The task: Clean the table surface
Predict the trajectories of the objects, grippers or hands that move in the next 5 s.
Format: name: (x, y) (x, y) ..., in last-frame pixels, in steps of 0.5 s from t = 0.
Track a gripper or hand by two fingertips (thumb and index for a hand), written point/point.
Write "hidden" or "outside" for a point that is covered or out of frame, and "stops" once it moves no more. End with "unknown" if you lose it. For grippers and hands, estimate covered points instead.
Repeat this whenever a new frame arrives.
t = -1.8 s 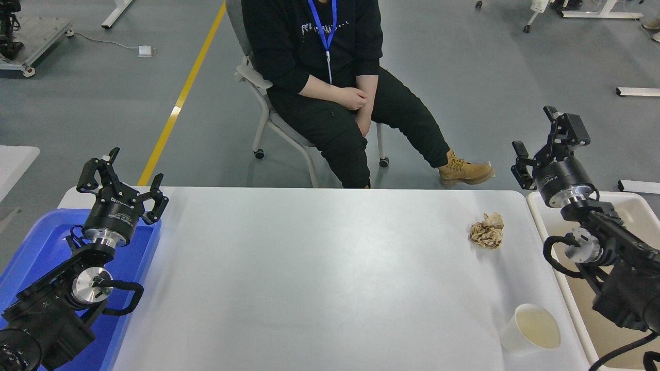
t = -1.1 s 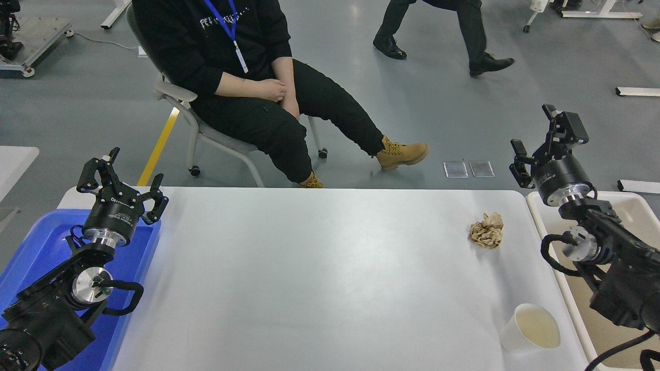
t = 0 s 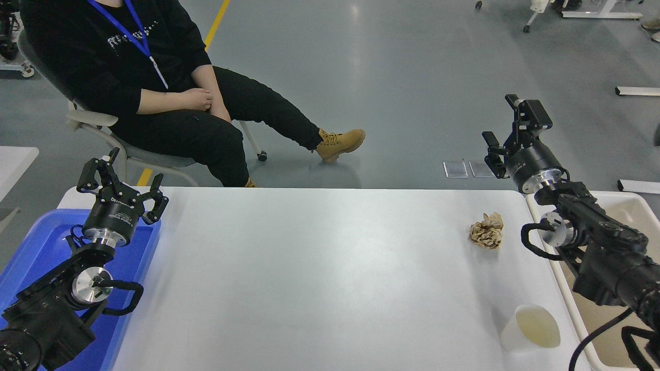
white paper cup: (530, 330) (530, 330) (530, 330) (530, 330) (530, 330) (530, 330) (530, 330) (535, 331) (538, 322) (528, 260) (546, 162)
right gripper: (487, 133)/(509, 96) (490, 138)/(486, 104) (498, 151)/(495, 141) (545, 227)/(542, 224) (570, 296)/(567, 294) (550, 312)/(546, 310) (544, 320)/(539, 319) (543, 327)/(538, 326) (549, 323)/(543, 319) (550, 265)/(544, 260) (574, 174)/(571, 166)
left hand: (210, 94)/(210, 102) (198, 93)/(199, 101) (162, 96)/(163, 105) (136, 104)/(137, 113) (131, 107)/(131, 115) stops
right hand: (214, 113)/(225, 123) (207, 113)/(219, 123) (182, 100)/(193, 108) (173, 87)/(183, 93) stops

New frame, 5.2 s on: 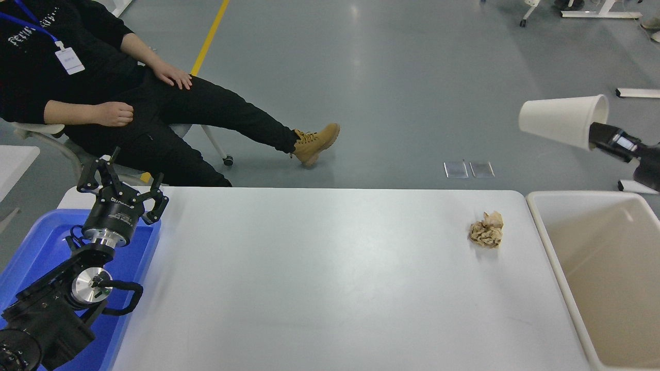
white paper cup: (565, 121) (647, 135) (646, 216) (634, 247) (624, 260) (603, 284) hidden hidden hidden hidden hidden
right gripper: (593, 136)/(592, 127) outside (658, 224)/(655, 214) (640, 251)/(641, 242) (634, 257)/(638, 248) (634, 239)/(640, 232) (641, 202)/(650, 195) (629, 98)/(659, 72) (576, 60)/(633, 12) (547, 115)/(596, 77) (546, 123)/(595, 87)
left hand: (131, 107)/(131, 115) (131, 106)/(132, 114) (131, 106)/(132, 114) (131, 107)/(132, 115) (131, 107)/(132, 115) (131, 107)/(132, 115) (131, 107)/(132, 115) (120, 84)/(121, 93) outside outside (114, 86)/(115, 96)

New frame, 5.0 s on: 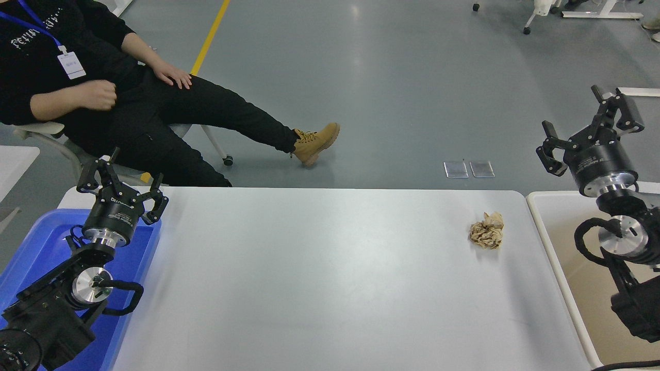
right gripper: (546, 123)/(595, 87) (547, 128)/(596, 91) (557, 141)/(600, 104) (557, 143)/(556, 101) (497, 198)/(494, 194) (486, 220)/(484, 225) (473, 228)/(469, 237) (473, 232)/(469, 242) (474, 234)/(471, 244) stops
left hand: (113, 86)/(114, 96) (129, 106)/(130, 114) (129, 106)/(134, 111) stops

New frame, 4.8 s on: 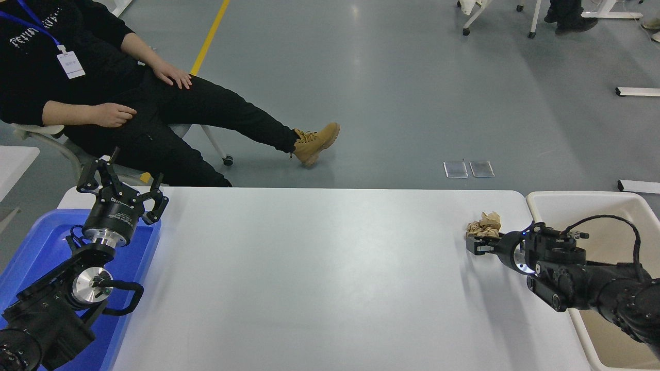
crumpled brown paper ball: (484, 230) (478, 233) (495, 185) (601, 124) hidden (629, 243) (625, 253) (591, 280) hidden hidden hidden
right gripper: (471, 237)/(467, 245) (475, 242)/(474, 248) (495, 189)/(492, 194) (600, 127)/(597, 132) outside (621, 238)/(616, 242) (617, 248)/(611, 252) (615, 244)/(609, 249) outside (623, 86)/(655, 37) (602, 96)/(641, 52)

